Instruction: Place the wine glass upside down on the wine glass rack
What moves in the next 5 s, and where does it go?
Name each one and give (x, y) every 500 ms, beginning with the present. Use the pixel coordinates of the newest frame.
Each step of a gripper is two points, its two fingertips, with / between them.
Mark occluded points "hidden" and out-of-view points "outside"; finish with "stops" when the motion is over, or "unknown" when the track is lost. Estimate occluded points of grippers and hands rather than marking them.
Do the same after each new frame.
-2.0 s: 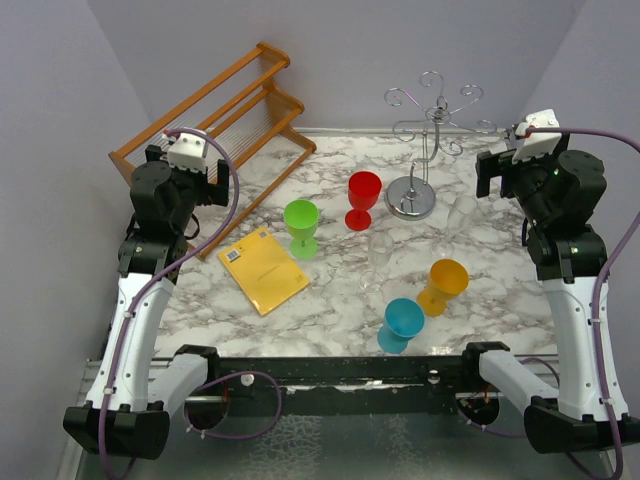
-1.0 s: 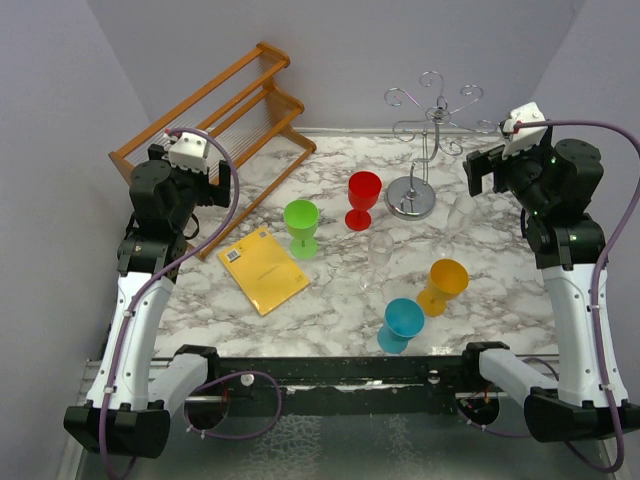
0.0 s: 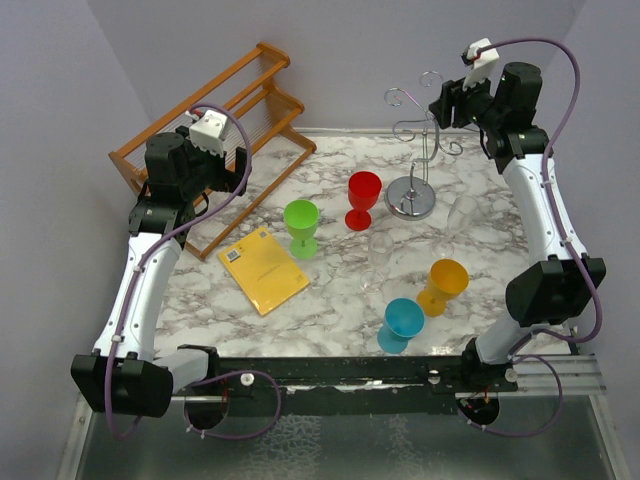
red wine glass: (363, 199) (363, 199) (363, 199) (362, 199) (357, 201) (354, 203) (353, 203) (353, 203) (352, 202) (341, 197) (322, 173)
chrome wine glass rack: (425, 146) (423, 145) (415, 145) (410, 149) (403, 156) (400, 160) stops
robot's left gripper: (215, 153)/(251, 167) (217, 153)/(253, 168) (217, 153)/(253, 168) (218, 156)/(253, 170) (220, 157)/(255, 172) (242, 164)/(274, 181) (282, 153)/(309, 165) (325, 163)/(344, 172) (335, 182)/(345, 186) (332, 185)/(333, 185) (299, 147)/(299, 147)
robot's right gripper: (429, 105)/(448, 97) (429, 100)/(430, 99) (414, 103)/(415, 102) (408, 110)/(409, 109) (407, 115)/(409, 114) (404, 119)/(406, 118) (404, 118)/(410, 116) (409, 122)/(429, 112) (417, 126)/(441, 115) (419, 127)/(447, 114) (416, 136)/(451, 113)

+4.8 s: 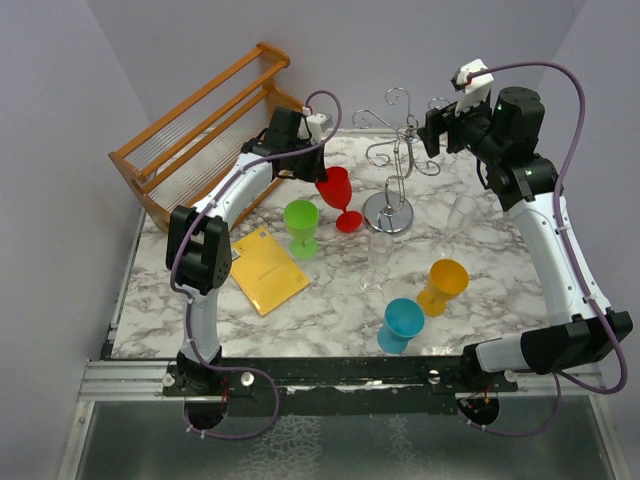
red wine glass: (338, 196) (304, 147) (300, 92) (304, 69) (311, 73) (314, 77) (326, 81) (345, 83) (357, 91) (364, 113) (370, 125)
robot's left gripper: (326, 178)/(326, 179) (286, 136)/(287, 136) (266, 75)/(266, 75) (272, 57)/(272, 57) (280, 63)/(280, 63) (282, 65)/(283, 65) (281, 79)/(291, 78) (250, 90)/(277, 96) (242, 106)/(275, 116) (242, 108)/(275, 119) (243, 111)/(275, 121)
robot's right gripper: (418, 129)/(450, 112) (414, 138)/(447, 113) (402, 120)/(431, 94) (349, 119)/(370, 101) (349, 89)/(361, 82) (354, 86)/(359, 84) (366, 79)/(368, 78) (390, 65)/(392, 64) (399, 63)/(401, 61) (399, 82)/(400, 81) (400, 90)/(401, 89)

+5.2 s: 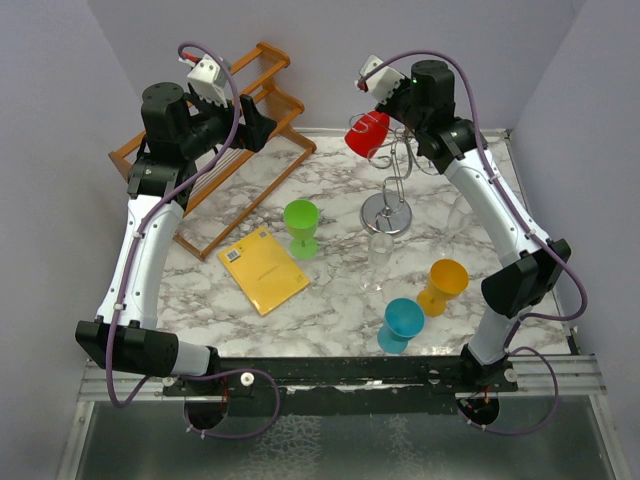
red wine glass: (372, 126) (382, 119) (379, 113) (380, 114) (386, 121) (387, 116) (379, 119) (369, 130) (370, 131) (375, 133) (378, 131)
robot's left gripper: (242, 111)/(275, 122) (243, 111)/(275, 123) (243, 112)/(275, 123) (243, 112)/(275, 123) (243, 112)/(275, 124) (243, 113)/(275, 125) (242, 113)/(274, 124) (242, 113)/(274, 125) (242, 121)/(274, 133) (241, 130)/(272, 143) (242, 141)/(273, 155)
robot's right gripper: (402, 92)/(403, 91) (408, 87)/(409, 86) (404, 81)/(405, 79) (399, 80)/(400, 79) (404, 83)/(405, 82) (407, 81)/(408, 79) (398, 81)/(399, 80) (385, 87)/(385, 85) (382, 97)/(384, 94) (381, 104)/(384, 99) (378, 110)/(382, 102)

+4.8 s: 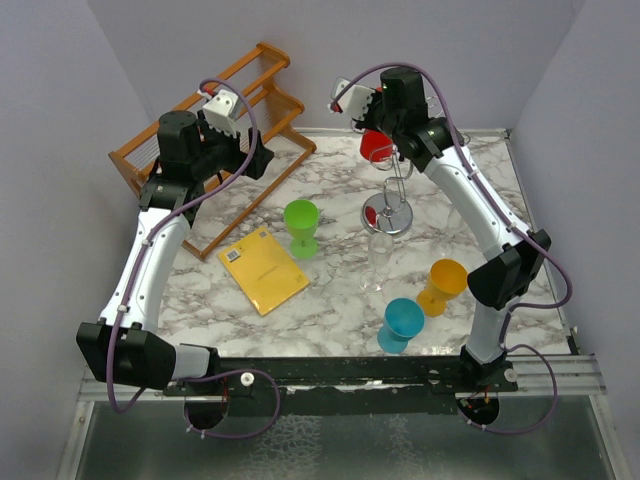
green wine glass: (301, 227) (301, 227) (301, 227) (301, 227) (301, 196) (301, 156) (308, 129) (322, 99) (332, 82) (361, 70) (399, 54)
robot's left gripper: (241, 139)/(273, 153) (244, 148)/(274, 161) (276, 180)/(298, 199) (290, 197)/(302, 211) (298, 207)/(298, 207) (293, 165)/(293, 165) (275, 74)/(276, 74) (294, 66)/(295, 67) (300, 66)/(301, 66) (304, 77)/(312, 82) (273, 85)/(305, 107)
robot's right gripper: (380, 110)/(382, 103) (378, 115)/(384, 102) (387, 123)/(398, 108) (400, 122)/(418, 104) (414, 121)/(435, 102) (411, 132)/(444, 100) (392, 121)/(421, 89) (371, 102)/(387, 90) (373, 90)/(379, 87) (384, 81)/(385, 80) (462, 48)/(464, 47)

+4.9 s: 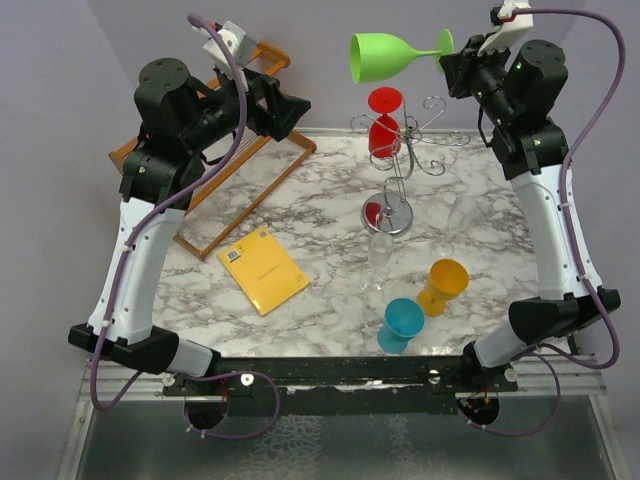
green wine glass: (393, 56) (443, 38) (459, 49) (443, 78) (425, 91) (418, 103) (418, 115) (416, 122) (419, 126) (421, 133) (427, 129)
robot's left gripper: (280, 81)/(309, 101) (269, 109)/(300, 131) (263, 110)/(294, 131) (262, 110)/(293, 131) (259, 109)/(290, 129) (256, 108)/(288, 128) stops
robot's right gripper: (444, 57)/(446, 56) (512, 24)/(514, 24) (497, 35)/(499, 34) (463, 58)/(464, 56) (444, 55)/(445, 51) (429, 80)/(430, 76) (426, 84)/(427, 81) (426, 90)/(426, 87) (430, 93)/(430, 91) (434, 101)/(435, 99) (443, 99)/(444, 97)

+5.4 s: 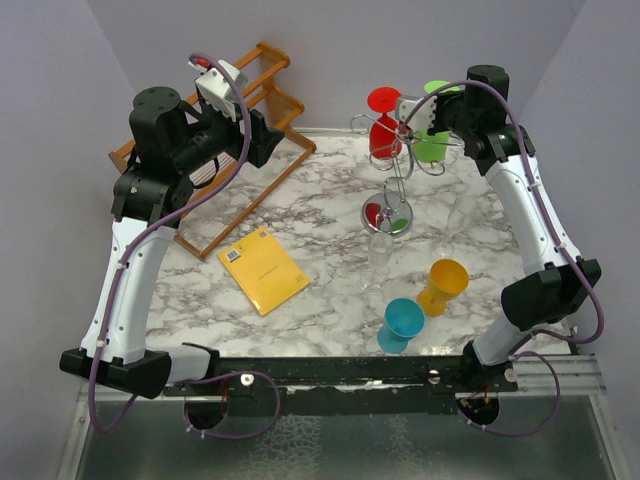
robot's left gripper: (251, 110)/(283, 132) (251, 110)/(283, 132) (251, 110)/(283, 132) (250, 110)/(283, 132) (248, 109)/(281, 132) (249, 115)/(281, 137) (261, 138)/(290, 159) (309, 175)/(330, 196) (360, 209)/(373, 232) (378, 221)/(384, 237) (380, 238)/(382, 242)
robot's right gripper: (446, 95)/(446, 93) (443, 90)/(443, 87) (436, 93)/(437, 90) (433, 103)/(434, 98) (433, 107)/(436, 97) (434, 119)/(437, 104) (442, 114)/(455, 88) (453, 138)/(485, 109) (475, 150)/(514, 127) (474, 156)/(511, 134) (476, 157)/(510, 135)

